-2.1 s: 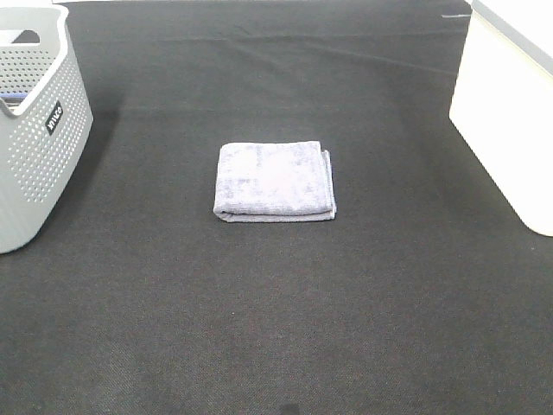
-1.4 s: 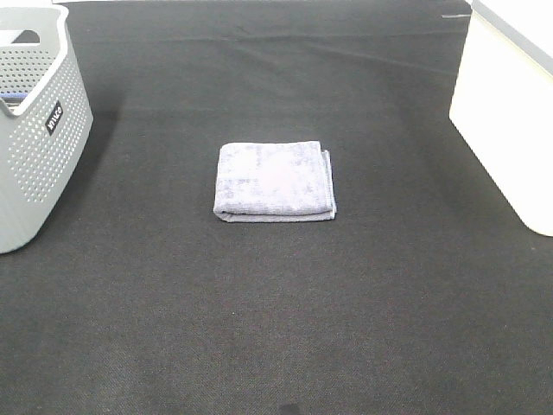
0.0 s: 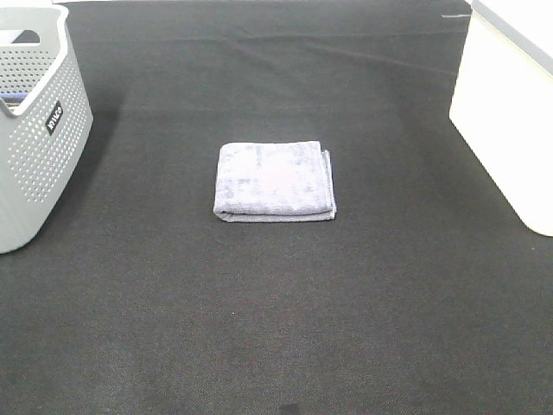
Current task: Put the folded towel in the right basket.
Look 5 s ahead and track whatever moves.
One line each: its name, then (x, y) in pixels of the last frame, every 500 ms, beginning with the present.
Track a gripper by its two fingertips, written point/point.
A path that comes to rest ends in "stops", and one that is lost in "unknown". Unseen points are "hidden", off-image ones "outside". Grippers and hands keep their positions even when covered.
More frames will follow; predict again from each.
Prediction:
folded lavender towel: (275, 182) (275, 182) (275, 182) (275, 182) (275, 182) (275, 182) (275, 182) (275, 182) (275, 182) (281, 173) (308, 133)
black robot gripper: outside outside outside outside outside (376, 43)/(425, 48) (346, 102)/(387, 112) (322, 155)/(355, 169) (314, 178)/(340, 188) (308, 174)/(313, 173) (316, 109)/(321, 109)

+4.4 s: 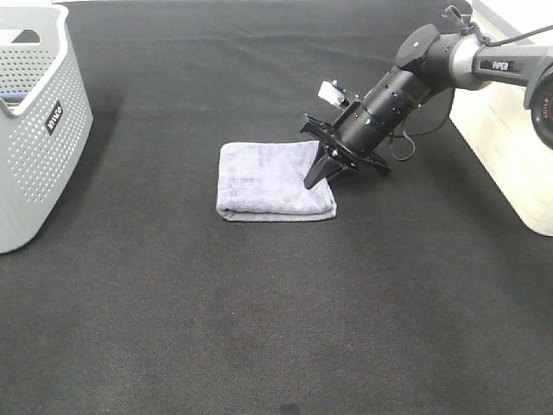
folded lavender towel: (276, 182) (303, 141) (376, 80) (461, 13) (543, 29) hidden hidden hidden hidden hidden hidden
black robot gripper: (307, 187)/(311, 186) (315, 122)/(319, 122) outside outside outside outside outside outside outside outside outside

